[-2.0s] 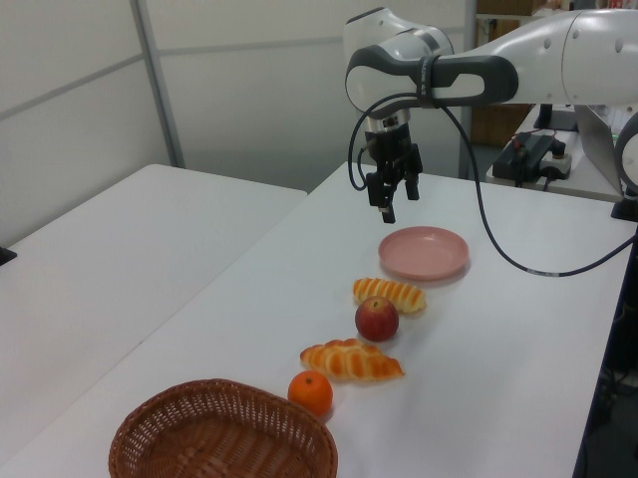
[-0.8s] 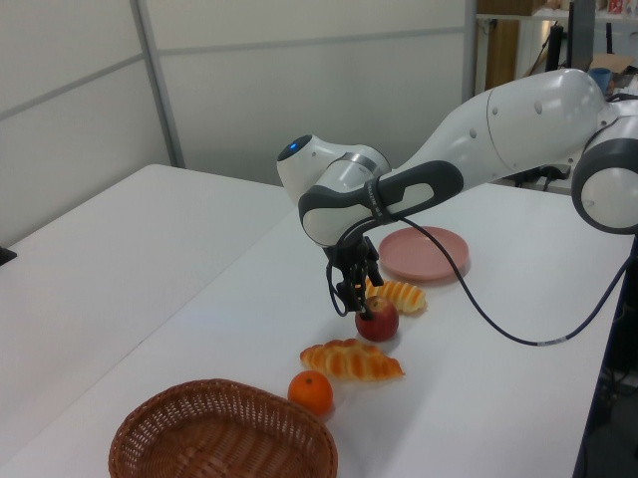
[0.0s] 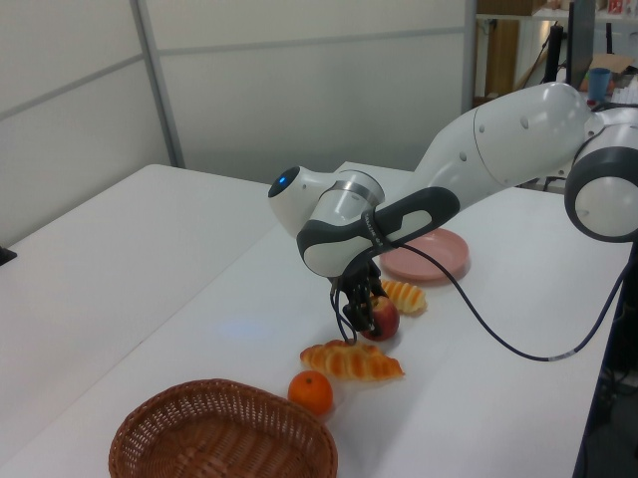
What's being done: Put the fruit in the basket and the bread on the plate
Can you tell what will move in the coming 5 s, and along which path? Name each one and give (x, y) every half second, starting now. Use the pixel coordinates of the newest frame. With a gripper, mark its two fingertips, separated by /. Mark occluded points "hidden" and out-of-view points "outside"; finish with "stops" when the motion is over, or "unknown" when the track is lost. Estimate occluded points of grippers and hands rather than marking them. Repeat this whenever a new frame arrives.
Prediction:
red apple: (378, 319) (329, 296) (258, 362) (253, 418) (248, 439) stops
golden croissant: (352, 361) (352, 361) (352, 361) (352, 361) (352, 361) (352, 361) (352, 361) (353, 360) (354, 358) (358, 330) (385, 265)
gripper: (384, 301)/(378, 333) (336, 279)/(326, 310) (268, 339)/(261, 380) (258, 405)/(254, 453) (249, 376)/(240, 427) (315, 291)/(300, 328) (337, 323)/(327, 361) (347, 331)/(340, 364) (346, 344)/(344, 356) (349, 331)/(347, 338) (379, 245)/(376, 250)

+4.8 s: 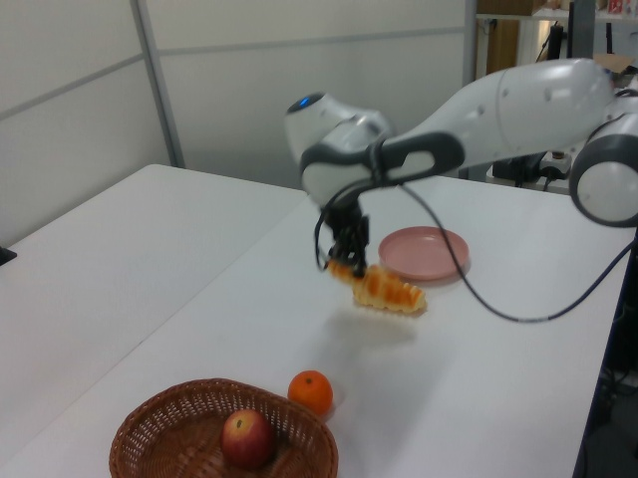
golden croissant: (371, 283) (410, 234) (411, 253) stops
orange: (310, 393) (310, 393) (310, 393) (310, 393) (310, 393) (310, 393) (310, 392) (310, 391) (311, 388) (303, 367) (284, 364)
gripper: (361, 275)/(358, 280) (406, 220)/(402, 224) (408, 240)/(404, 244) (412, 218)/(394, 234) (361, 243)/(342, 268) (331, 312)/(319, 346) (324, 362)/(315, 403) (318, 367)/(308, 408) (312, 368)/(303, 402) (307, 358)/(296, 390) (292, 324)/(277, 354)

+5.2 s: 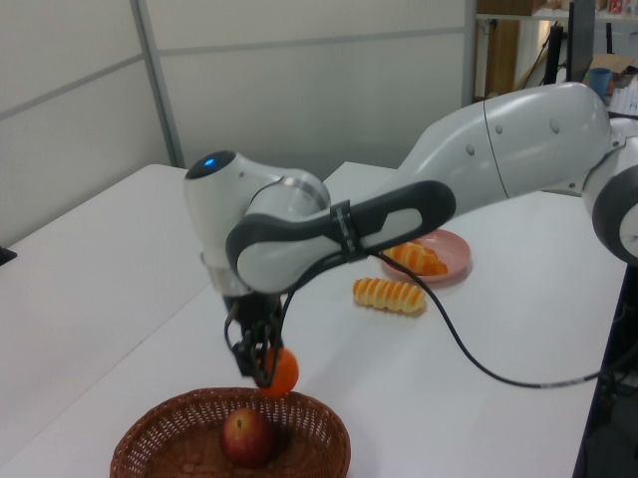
orange: (274, 372) (260, 452) (270, 469) (189, 476) (199, 476) stops
ridged bread roll: (389, 295) hidden (389, 295) (389, 295) (389, 295) (389, 295) (389, 295) (390, 293) (401, 273) (423, 228) (432, 236)
gripper: (279, 348)/(266, 380) (258, 428)/(246, 473) (270, 431)/outside (299, 313)/(276, 352) (378, 245)/(352, 271) (395, 265)/(372, 292) (394, 271)/(374, 299) (392, 280)/(378, 299) (381, 275)/(377, 280) (417, 221)/(412, 225) (429, 227)/(425, 231)

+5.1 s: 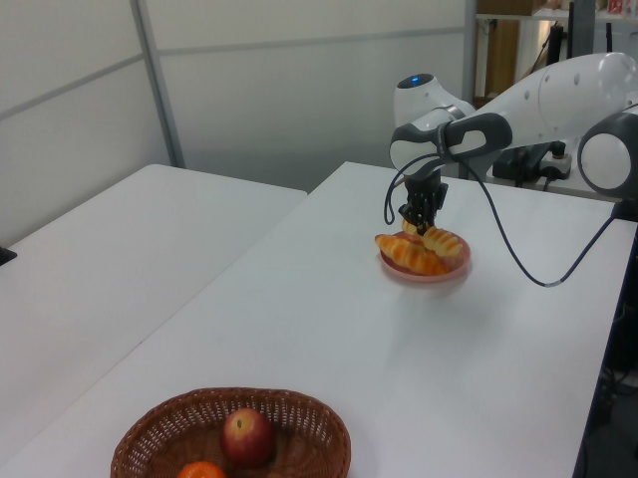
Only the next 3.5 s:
gripper: (430, 228)/(424, 232) (437, 204)/(416, 219) (397, 180)/(372, 199) (384, 173)/(359, 194) (385, 178)/(360, 199) (384, 183)/(360, 204) (381, 190)/(357, 212) (381, 190)/(357, 212)

